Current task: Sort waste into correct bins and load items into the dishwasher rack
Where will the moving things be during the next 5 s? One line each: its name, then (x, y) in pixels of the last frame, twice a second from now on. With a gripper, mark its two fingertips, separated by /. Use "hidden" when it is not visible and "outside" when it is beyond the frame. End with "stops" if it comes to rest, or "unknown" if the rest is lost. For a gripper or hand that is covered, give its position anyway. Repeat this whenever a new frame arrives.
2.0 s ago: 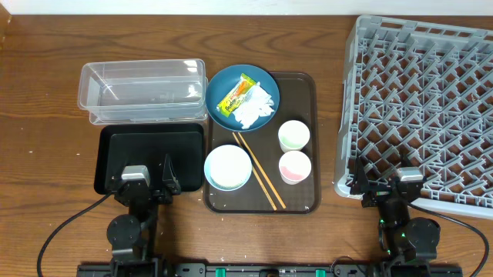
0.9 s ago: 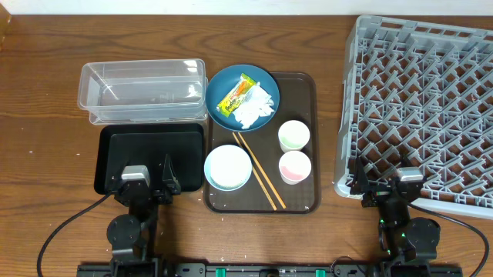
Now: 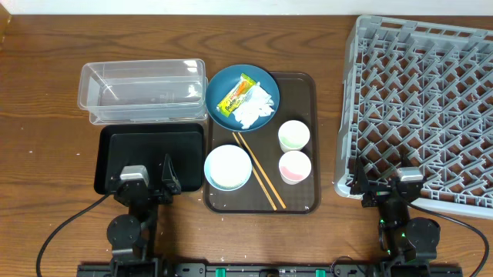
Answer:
crumpled white napkin: (253, 106) (253, 106) (253, 106) (253, 106) (253, 106) (253, 104) hidden hidden hidden (170, 88) (170, 88)
yellow snack wrapper: (236, 95) (236, 95) (236, 95) (236, 95) (236, 95) hidden hidden hidden (246, 102) stops
robot's left gripper: (130, 159)/(167, 156) (130, 155)/(166, 149) (131, 142)/(168, 133) (160, 89)/(195, 88) (232, 88)/(259, 101) (240, 105)/(248, 109) (232, 78)/(233, 78) (157, 69)/(169, 69) (190, 70)/(213, 74) (230, 92)/(252, 100) (234, 103)/(244, 107)
robot's right gripper: (360, 156)/(401, 157) (368, 145)/(411, 148) (365, 120)/(409, 123) stops

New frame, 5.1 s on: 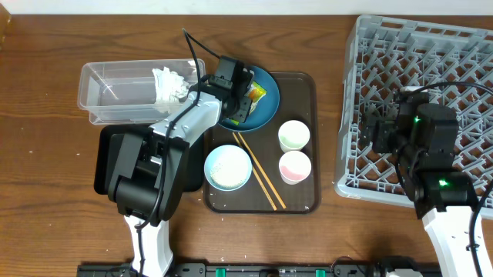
yellow snack wrapper: (246, 102) (249, 96) (180, 68) hidden hidden (152, 92) hidden hidden hidden (152, 92) (152, 92)
pale pink cup: (295, 167) (295, 167) (295, 167) (295, 167) (295, 167) (295, 167) (289, 131) (283, 96) (295, 90) (305, 99) (313, 97)
robot's left gripper: (233, 104)/(243, 108) (237, 100)/(237, 100) (165, 83)/(166, 83) (149, 90)/(171, 86) (229, 124)/(249, 126) (269, 159)/(287, 166) (275, 171)/(276, 172) (267, 95)/(267, 95) (282, 91)/(282, 91) (289, 100)/(289, 100) (297, 106)/(297, 106)
robot's right gripper: (365, 116)/(408, 120) (365, 116)/(408, 120) (365, 116)/(408, 120) (365, 116)/(408, 120) (365, 116)/(408, 120) (365, 116)/(408, 120) (365, 116)/(409, 120) (347, 102)/(388, 98) (304, 115)/(321, 85) (304, 114)/(321, 82) (305, 117)/(315, 88)

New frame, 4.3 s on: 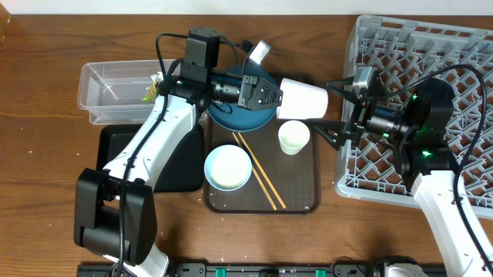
pale pink cup: (302, 100) (310, 98) (318, 95) (326, 93) hidden hidden (490, 156) (489, 156) (489, 156) hidden hidden
pale green cup: (293, 137) (293, 137) (293, 137) (293, 137) (293, 137) (293, 137) (293, 137) (293, 137) (293, 135) (292, 127) (292, 104)
robot's left gripper: (289, 99)/(290, 99) (293, 103)/(293, 103) (297, 105)/(298, 105) (254, 105)/(260, 104) (202, 100)/(212, 100) (200, 101)/(210, 100) (196, 101)/(214, 100) (216, 99)/(233, 100) (268, 116)/(283, 121) (281, 135)/(282, 135) (272, 83)/(272, 83)
robot's right gripper: (304, 115)/(321, 85) (305, 117)/(317, 83) (306, 115)/(312, 95) (328, 101)/(342, 94) (446, 107)/(471, 118) outside (491, 137)/outside (471, 111)/outside (416, 99)/(453, 118) (413, 99)/(450, 118) (350, 104)/(376, 94)

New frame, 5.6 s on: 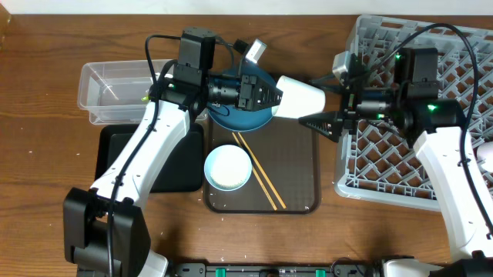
pale green cup: (299, 99) (297, 95) (297, 94) (360, 103) (422, 113) (459, 132) (458, 142) stops
robot's left gripper: (287, 98)/(287, 98) (286, 97)/(286, 97) (286, 96)/(286, 96) (271, 101)/(281, 100) (209, 113)/(226, 111) (196, 109)/(214, 107) (195, 111)/(213, 109) (195, 111)/(213, 109) (190, 125)/(210, 123) stops
robot's right gripper: (296, 118)/(308, 88) (296, 113)/(302, 94) (295, 108)/(301, 86) (300, 105)/(311, 90) (405, 92)/(429, 96) (457, 133)/(481, 146) (449, 144)/(471, 156) (450, 131)/(490, 154) (402, 74)/(435, 84) (287, 81)/(314, 78) (276, 101)/(284, 101)

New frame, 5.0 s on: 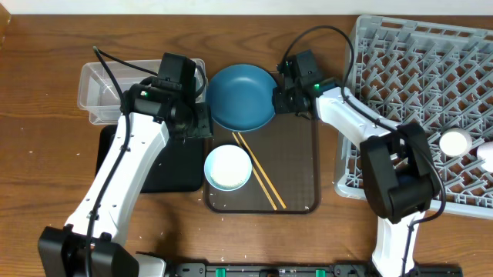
dark blue plate: (243, 98) (268, 89) (418, 25) hidden hidden hidden hidden (488, 60) stops
robot's left gripper: (189, 128)/(209, 126) (189, 128)/(209, 126) (189, 127)/(209, 125) (189, 127)/(210, 125) (189, 127)/(210, 125) (189, 127)/(210, 125) (188, 127)/(211, 125) (185, 138)/(209, 135) (203, 143)/(227, 141) (238, 161)/(260, 163) (250, 170)/(251, 170)
robot's right gripper: (276, 101)/(284, 101) (313, 77)/(313, 77) outside outside outside outside (464, 50)/outside (336, 83)/(364, 80) (297, 101)/(327, 95) (306, 98)/(337, 93) (306, 98)/(337, 93)

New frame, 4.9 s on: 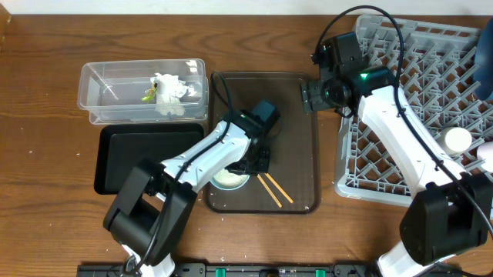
light blue bowl: (228, 167) (224, 158) (184, 141) (175, 144) (149, 139) (149, 139) (167, 139) (210, 137) (252, 132) (266, 127) (266, 125)
white rice: (228, 168) (224, 159) (184, 143) (166, 158) (143, 171) (143, 170) (143, 170) (141, 168) stops
robot's left gripper: (251, 170)/(253, 171) (246, 159)/(247, 159) (202, 133)/(202, 132) (172, 136)/(173, 136) (141, 131)/(141, 131) (143, 132)/(143, 131) (151, 128)/(150, 128) (223, 134)/(223, 135) (269, 133)/(271, 133) (240, 128)/(256, 132) (210, 140)/(227, 141)
robot's right gripper: (306, 98)/(337, 93) (308, 97)/(339, 93) (310, 98)/(341, 94) (310, 98)/(341, 94) (310, 98)/(341, 94) (310, 98)/(341, 94) (311, 99)/(342, 94) (311, 99)/(342, 94) (318, 96)/(350, 93) (304, 98)/(334, 96) (281, 115)/(303, 113)

